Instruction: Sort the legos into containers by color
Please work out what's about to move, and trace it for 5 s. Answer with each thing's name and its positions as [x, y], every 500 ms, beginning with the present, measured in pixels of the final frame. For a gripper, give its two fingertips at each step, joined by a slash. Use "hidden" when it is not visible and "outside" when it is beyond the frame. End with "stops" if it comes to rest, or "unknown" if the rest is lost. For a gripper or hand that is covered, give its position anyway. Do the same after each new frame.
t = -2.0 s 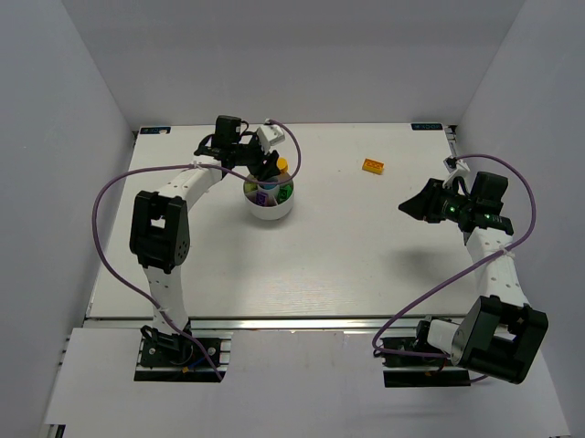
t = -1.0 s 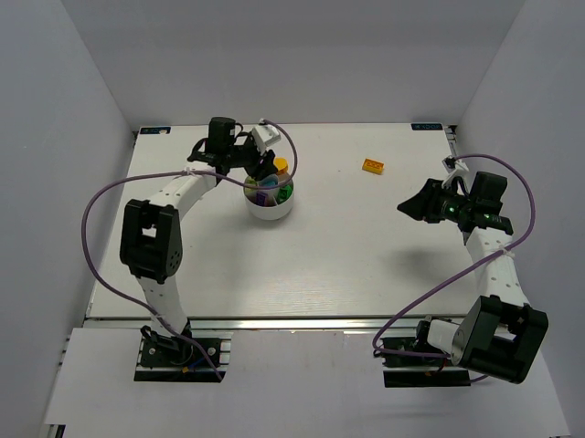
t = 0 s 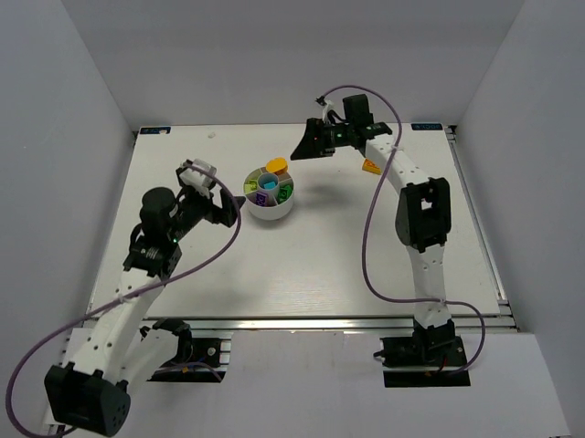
rounded yellow-orange lego: [277, 166] [277, 166] [277, 166] [277, 166] [277, 166] [276, 165] [277, 161] [276, 165] [277, 175] stops
robot's left gripper: [217, 182]/[244, 197] [210, 194]/[238, 208] [209, 193]/[238, 207] [211, 194]/[239, 209] stops
robot's right gripper: [292, 157]/[303, 157] [282, 156]/[293, 159] [281, 160]/[292, 165] [279, 159]/[286, 163] [280, 162]/[285, 166] [280, 161]/[283, 164] [281, 160]/[285, 161] [280, 160]/[285, 159] [274, 167]/[281, 163] [278, 166]/[288, 160] [337, 153]/[358, 143]

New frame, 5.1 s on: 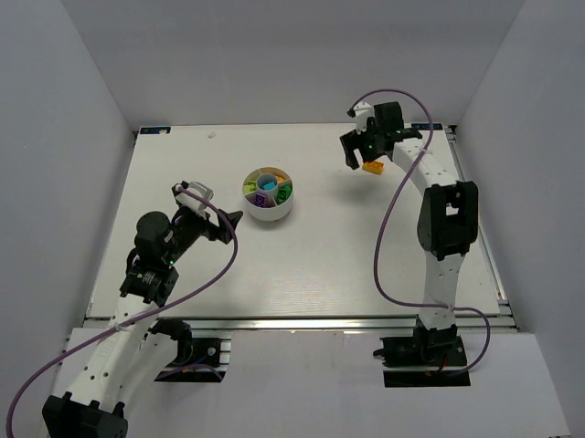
rectangular orange lego brick: [373, 166] [373, 166] [373, 166] [373, 166] [374, 170] [319, 166] [283, 154] [277, 156] [276, 159] [277, 166] [277, 170]
robot's right gripper: [347, 163]/[367, 151] [367, 174]/[380, 158] [365, 176]/[374, 159] [365, 171]/[371, 158] [364, 178]/[368, 171] [291, 158]/[295, 152] [274, 153]/[278, 151] [269, 154]/[274, 152] [271, 158]/[276, 155] [270, 162]/[276, 160] [269, 166]/[274, 163]

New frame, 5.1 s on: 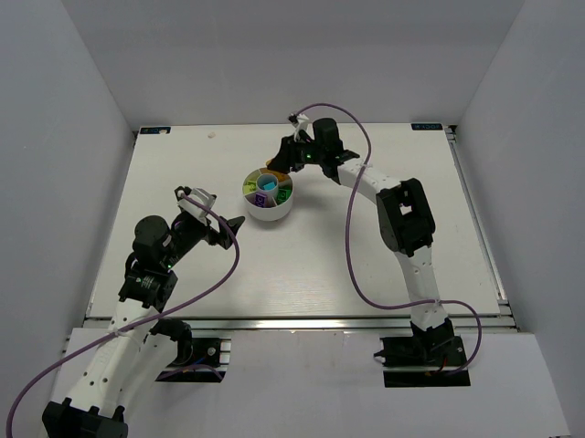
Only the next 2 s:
rectangular orange lego brick: [277, 171] [280, 175] [282, 177] [284, 180] [284, 182]
robot's right gripper: [268, 167]/[275, 164] [269, 168]/[282, 161] [339, 170]/[358, 158] [376, 238]/[397, 221] [391, 239]/[418, 229]

